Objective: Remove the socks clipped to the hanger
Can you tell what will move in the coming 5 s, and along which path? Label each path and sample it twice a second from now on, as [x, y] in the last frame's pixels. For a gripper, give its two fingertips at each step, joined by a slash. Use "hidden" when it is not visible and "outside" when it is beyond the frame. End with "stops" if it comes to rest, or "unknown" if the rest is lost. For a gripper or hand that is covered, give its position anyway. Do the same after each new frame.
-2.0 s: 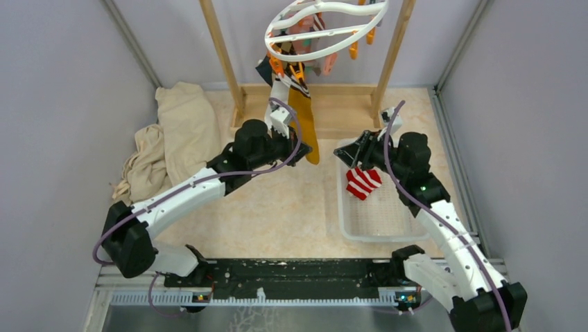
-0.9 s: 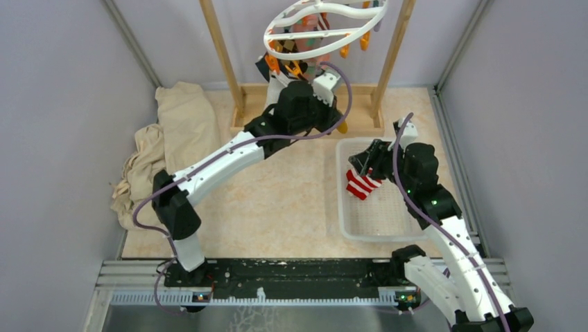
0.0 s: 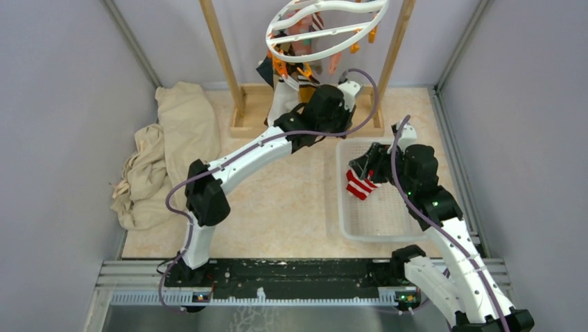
mustard yellow sock with striped cuff: [317, 99] [309, 115] [301, 124] [298, 127] [306, 123] [317, 116] [317, 120] [309, 128] [306, 130] [305, 130] [310, 129]
robot's left gripper: [350, 123]/[350, 123] [329, 141]/[329, 141] [313, 155]/[313, 155] [305, 156]/[305, 156] [321, 154]/[321, 154] [356, 145]/[356, 145] [341, 158]/[341, 158] [318, 169]/[318, 169] [316, 173]/[316, 173] [317, 174]/[317, 174] [324, 169]/[324, 169]
robot's right gripper: [350, 162]/[365, 162] [350, 168]/[365, 167] [349, 168]/[374, 166] [348, 164]/[372, 163] [339, 163]/[361, 160] [342, 162]/[366, 161] [348, 166]/[372, 165] [345, 164]/[367, 164] [338, 142]/[359, 143] [340, 121]/[363, 120] [340, 123]/[361, 122]

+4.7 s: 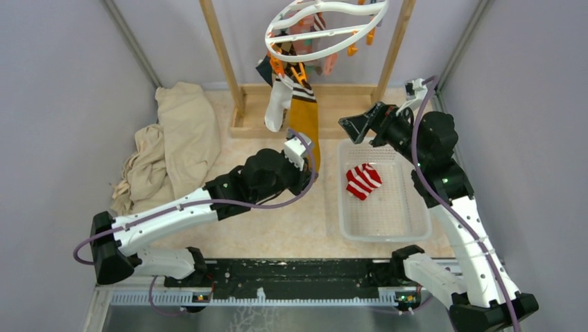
mustard yellow sock with striped cuff: [305, 129] [314, 129] [320, 131] [319, 129] [318, 127] [311, 124] [300, 118] [291, 114] [295, 113] stops
robot's left gripper: [317, 173]/[317, 173] [329, 168]/[329, 168] [336, 168]/[336, 168] [338, 170]/[338, 170] [339, 168]/[339, 168] [327, 161]/[327, 161] [309, 156]/[309, 156] [301, 154]/[301, 154] stops
robot's right gripper: [340, 119]/[362, 118] [339, 128]/[361, 127] [340, 136]/[361, 134] [336, 133]/[357, 132] [337, 108]/[359, 107] [328, 89]/[348, 82] [306, 91]/[326, 81] [290, 84]/[314, 74] [286, 76]/[313, 67] [282, 73]/[309, 63] [281, 67]/[307, 57]

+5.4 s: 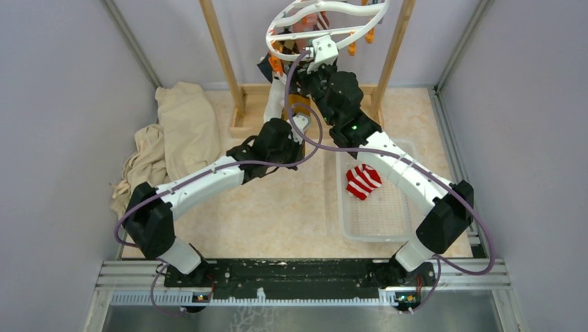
mustard yellow sock with striped cuff: [299, 113] [298, 112] [297, 110] [297, 109] [298, 110] [301, 113] [304, 134] [305, 161] [308, 162] [316, 143] [348, 158]
robot's left gripper: [304, 157]/[304, 157] [305, 157]/[305, 157] [306, 157]/[306, 157] [307, 158]/[307, 158] [308, 159]/[308, 159] [307, 158]/[307, 158] [307, 159]/[307, 159] [306, 159]/[306, 159] [308, 156]/[308, 156] [318, 124]/[318, 124] [352, 132]/[352, 132]
robot's right gripper: [285, 65]/[310, 56] [280, 67]/[304, 57] [278, 65]/[301, 55] [283, 61]/[292, 57] [284, 60]/[288, 59] [281, 65]/[303, 56] [291, 58]/[296, 56] [284, 71]/[307, 62] [316, 90]/[346, 86] [359, 105]/[391, 110] [405, 110]/[436, 126]

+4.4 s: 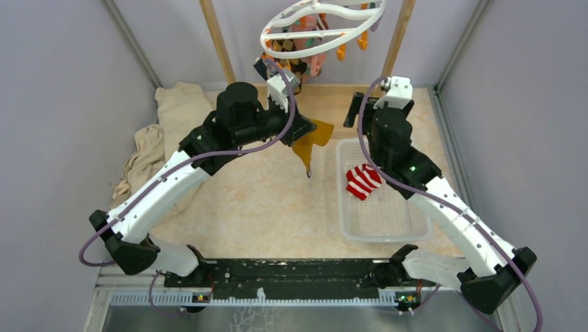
mustard yellow sock with striped cuff: [311, 141] [344, 156] [370, 176] [373, 206] [375, 220] stops
robot's left gripper: [316, 125]/[316, 125] [347, 128]/[347, 128] [377, 167]/[377, 167] [387, 198]/[387, 198] [378, 203]/[389, 209] [360, 189]/[381, 200] [320, 167]/[346, 175] [250, 122]/[276, 120] [249, 110]/[269, 109] [261, 108]/[279, 109] [253, 103]/[273, 102]
robot's right gripper: [353, 104]/[384, 108] [401, 111]/[432, 125] [417, 109]/[449, 126] [406, 114]/[439, 128] [387, 126]/[419, 135] [379, 124]/[412, 129] [374, 126]/[406, 129] [357, 144]/[386, 145] [351, 147]/[378, 148] [349, 151]/[375, 152] [346, 152]/[372, 154]

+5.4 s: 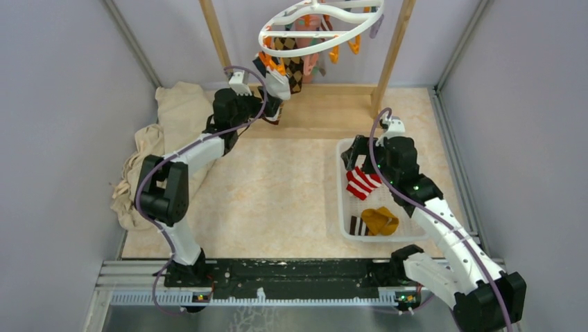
white sock with black stripes: [277, 89] [284, 94] [289, 101] [294, 108] [304, 111] [312, 113] [314, 114] [311, 116] [309, 120] stops
robot's left gripper: [262, 99]/[281, 100] [287, 104]/[290, 104] [300, 112]/[302, 113] [303, 120]/[306, 120] [315, 129]/[318, 129] [326, 138]/[329, 138] [329, 137]/[332, 137] [326, 136]/[329, 137] [309, 138]/[327, 140] [274, 131]/[297, 132] [259, 112]/[282, 111]
robot's right gripper: [343, 154]/[368, 155] [342, 154]/[367, 155] [330, 150]/[351, 149] [315, 143]/[327, 137] [315, 151]/[326, 143] [319, 152]/[332, 145] [319, 150]/[329, 145] [312, 154]/[318, 149] [312, 151]/[312, 151] stops

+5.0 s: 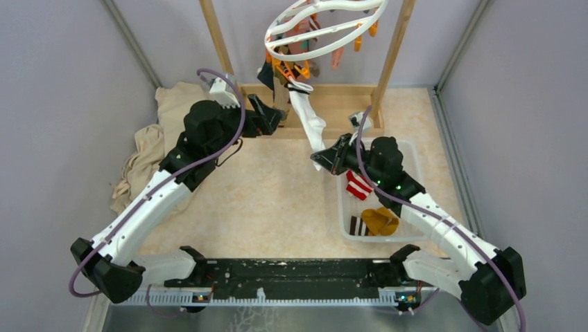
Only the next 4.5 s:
white sock with black stripes: [310, 123] [290, 119] [283, 115] [282, 112] [283, 112] [283, 112] [283, 112] [285, 113] stops
robot's left gripper: [259, 112]/[282, 110] [240, 101]/[262, 97] [247, 88]/[266, 85] [263, 75]/[282, 71] [263, 66]/[284, 63] [262, 65]/[284, 63] [248, 74]/[269, 73] [258, 73]/[277, 72] [266, 65]/[284, 63] [273, 65]/[293, 62]
robot's right gripper: [312, 155]/[312, 155] [288, 157]/[289, 157] [283, 148]/[284, 148] [286, 145]/[287, 144] stops

